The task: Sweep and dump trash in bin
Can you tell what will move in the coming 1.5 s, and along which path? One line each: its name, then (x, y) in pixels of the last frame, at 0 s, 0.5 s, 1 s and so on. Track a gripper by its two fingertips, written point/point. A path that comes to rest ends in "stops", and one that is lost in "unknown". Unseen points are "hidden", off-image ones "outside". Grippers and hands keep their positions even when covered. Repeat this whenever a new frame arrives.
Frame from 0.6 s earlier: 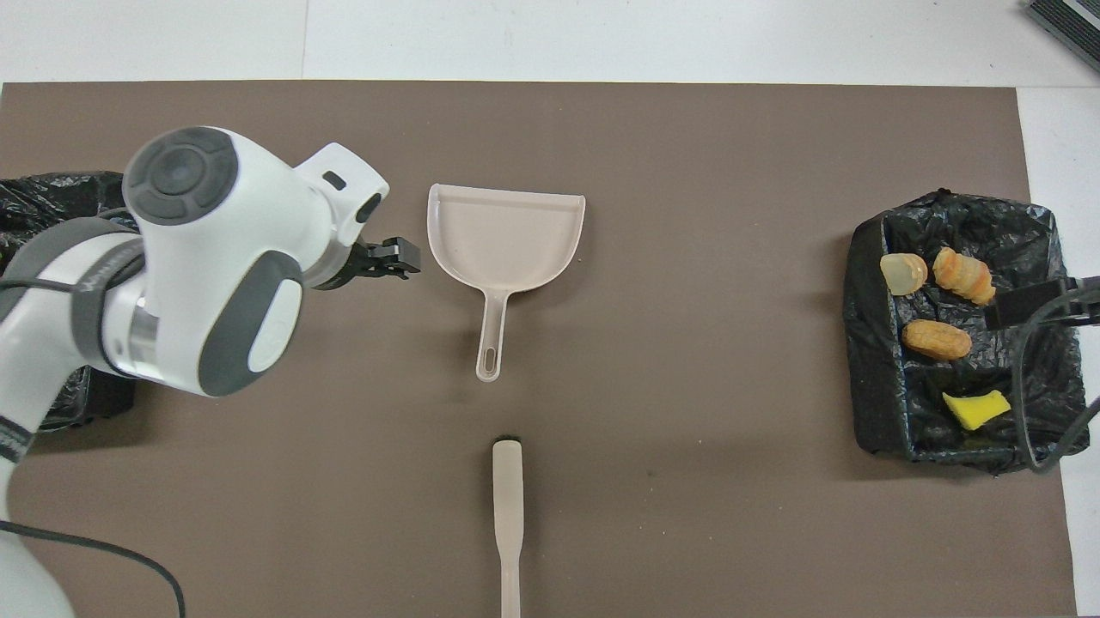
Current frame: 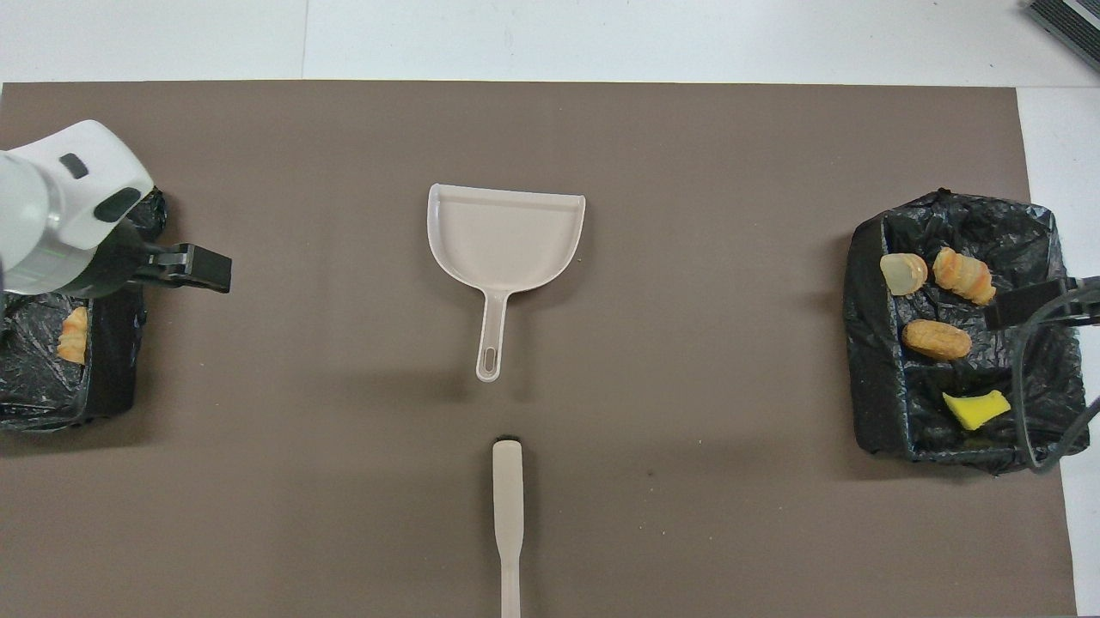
robot's left gripper: (224, 280)/(139, 279) (146, 346)/(46, 343) (117, 344)/(11, 341) (99, 310)/outside

